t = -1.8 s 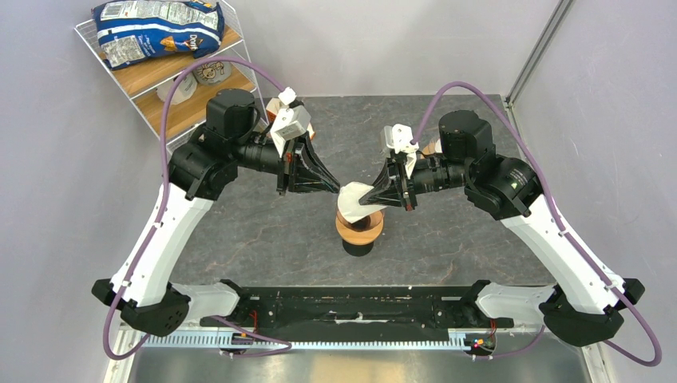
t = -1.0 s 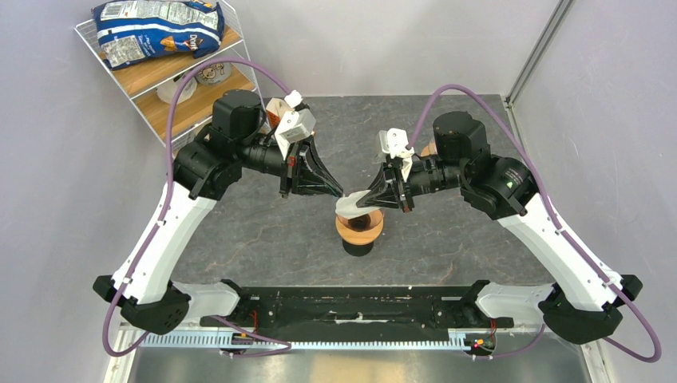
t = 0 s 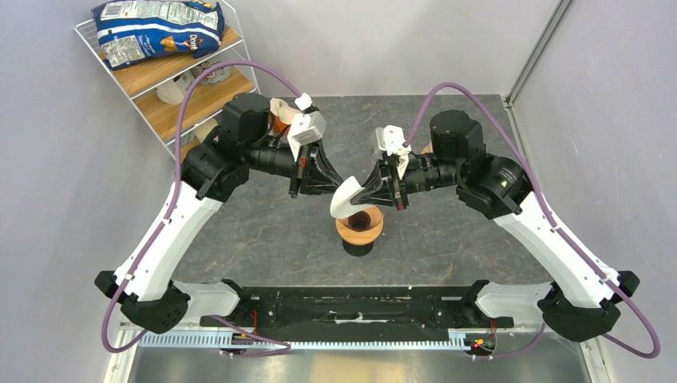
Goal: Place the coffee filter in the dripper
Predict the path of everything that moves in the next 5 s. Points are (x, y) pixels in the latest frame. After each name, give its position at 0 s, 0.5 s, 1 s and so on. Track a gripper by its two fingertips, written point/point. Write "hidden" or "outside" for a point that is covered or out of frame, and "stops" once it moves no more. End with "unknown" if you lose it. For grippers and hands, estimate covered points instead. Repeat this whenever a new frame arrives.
white paper coffee filter: (348, 199) (353, 204) (358, 210) (355, 212) (354, 212) (354, 211) (355, 209) (355, 206) (353, 206) stops
robot's left gripper: (350, 191)/(350, 191) (347, 191)/(346, 195) (339, 194)/(337, 208) (344, 194)/(342, 205) (350, 200)/(347, 209) (349, 201)/(348, 209) (351, 207)/(351, 207) (347, 206)/(347, 206) (353, 195)/(352, 209) (359, 197)/(357, 210) (354, 199)/(354, 199)
robot's right gripper: (350, 199)/(350, 199) (355, 201)/(355, 201) (363, 208)/(363, 208) (360, 210)/(360, 210) (357, 209)/(357, 209) (357, 210)/(357, 210) (355, 207)/(355, 207) (368, 214)/(367, 205) (367, 214)/(367, 214) (364, 211)/(364, 211) (366, 207)/(366, 207)

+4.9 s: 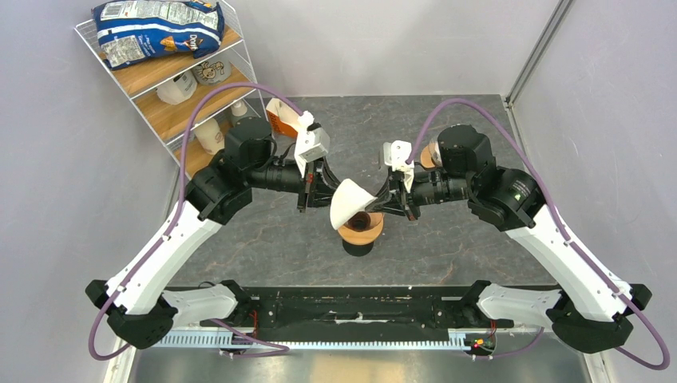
white paper coffee filter: (350, 203) (350, 199) (351, 201) (355, 189) (355, 184) (355, 179) (350, 163) (346, 141) (345, 130) stops
robot's left gripper: (355, 200)/(355, 200) (347, 195)/(347, 195) (349, 192)/(349, 205) (350, 188)/(350, 188) (353, 179)/(353, 179) (353, 178)/(353, 178) (342, 162)/(342, 162) (343, 133)/(343, 133) stops
robot's right gripper: (365, 207)/(365, 207) (366, 207)/(366, 207) (367, 211)/(367, 211) (370, 216)/(373, 180) (371, 204)/(374, 167) (370, 198)/(373, 169) (369, 180)/(385, 151) (337, 148)/(358, 129) (343, 138)/(361, 121) (339, 143)/(359, 124) (347, 134)/(366, 117)

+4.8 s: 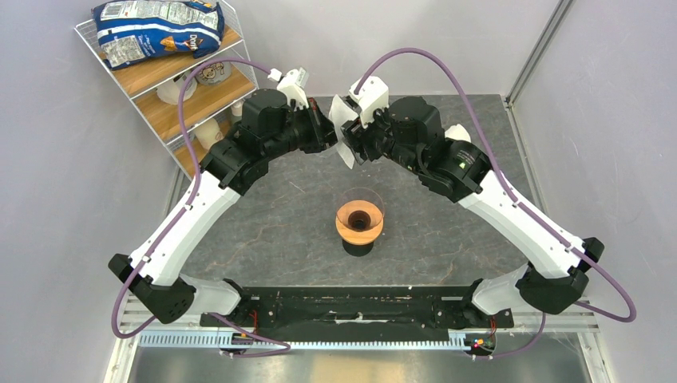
white paper coffee filter: (345, 130) (346, 130) (347, 130) (351, 130) (356, 132) (359, 133) (379, 133) (372, 140) (369, 145) (370, 152) (369, 152)
robot's left gripper: (346, 133)/(346, 133) (347, 133)/(347, 133) (348, 132)/(348, 132) (349, 132)/(349, 132) (353, 131)/(353, 131) (350, 131)/(350, 131) (326, 124)/(345, 133) (325, 123)/(334, 153) (351, 133)/(355, 157) (351, 132)/(357, 168) (355, 144)/(357, 165)
robot's right gripper: (345, 137)/(363, 121) (341, 142)/(362, 122) (345, 139)/(365, 122) (356, 124)/(368, 114) (356, 125)/(368, 116) (371, 120)/(371, 120) (381, 115)/(381, 115) (363, 137)/(363, 137) (359, 149)/(359, 149) (359, 154)/(359, 154) (359, 156)/(359, 156)

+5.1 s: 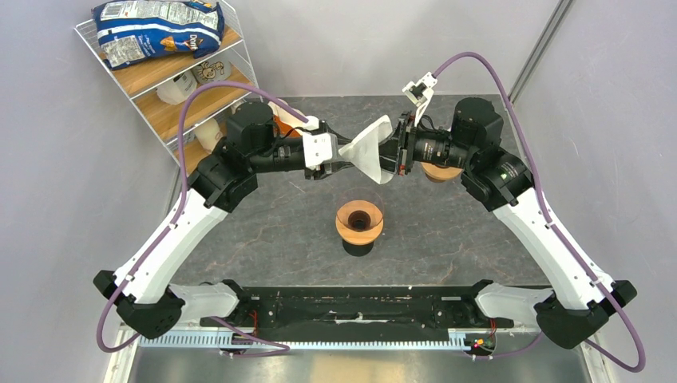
white paper coffee filter: (369, 150) (370, 157) (370, 160) (373, 163) (375, 164) (371, 165) (371, 164) (373, 170) stops
robot's left gripper: (355, 144)/(357, 162) (358, 150)/(359, 167) (360, 156)/(360, 173) (362, 157)/(362, 177) (361, 166)/(361, 174) (359, 171)/(359, 171) (353, 152)/(356, 182) (354, 153)/(358, 184) (355, 173)/(355, 173) (353, 179)/(353, 179) (362, 159)/(363, 196)
robot's right gripper: (359, 157)/(360, 156) (355, 164)/(364, 151) (355, 165)/(367, 145) (354, 156)/(364, 143) (357, 165)/(364, 150) (366, 170)/(370, 160) (369, 166)/(369, 166) (371, 170)/(371, 170) (372, 172)/(372, 172) (373, 166)/(373, 165) (372, 167)/(372, 167)

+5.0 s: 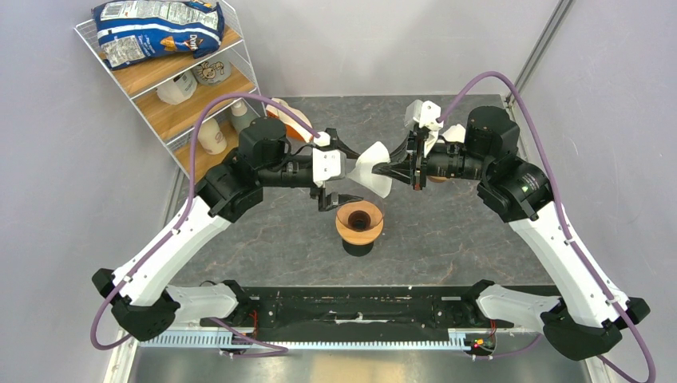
white paper coffee filter: (371, 170) (373, 169) (374, 177) (372, 193) (373, 200) (376, 197) (376, 198) (369, 204) (363, 211) stops
robot's left gripper: (361, 159)/(363, 197) (370, 175)/(370, 175) (346, 172)/(349, 210) (365, 196)/(361, 223) (367, 195)/(362, 228) (369, 201)/(367, 220) (306, 163)/(319, 186) (278, 158)/(300, 173) (275, 155)/(298, 168) (277, 151)/(300, 161) (277, 150)/(300, 161)
robot's right gripper: (372, 167)/(372, 167) (371, 169)/(371, 169) (378, 176)/(378, 176) (369, 195)/(369, 195) (369, 186)/(369, 186) (371, 185)/(371, 185) (376, 188)/(376, 188) (371, 197)/(371, 197) (365, 194)/(368, 185) (362, 203)/(362, 203) (363, 214)/(363, 214)

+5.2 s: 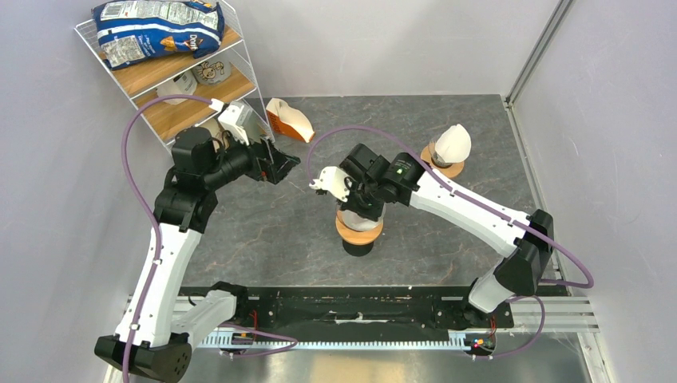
robot's left gripper: (275, 149)/(298, 158) (269, 140)/(294, 147) (269, 139)/(293, 146) (268, 138)/(292, 144) (270, 137)/(293, 141) (270, 135)/(293, 140) (272, 142)/(294, 144) (273, 146)/(295, 147) (276, 148)/(297, 150) (280, 150)/(301, 153) (275, 132)/(297, 137)
robot's right gripper: (362, 215)/(362, 215) (361, 224)/(363, 216) (360, 219)/(361, 217) (360, 220)/(360, 219) (357, 217)/(357, 215) (360, 221)/(360, 221) (358, 222)/(358, 222) (357, 217)/(357, 217) (358, 210)/(358, 210) (365, 190)/(365, 190) (411, 152)/(411, 152)

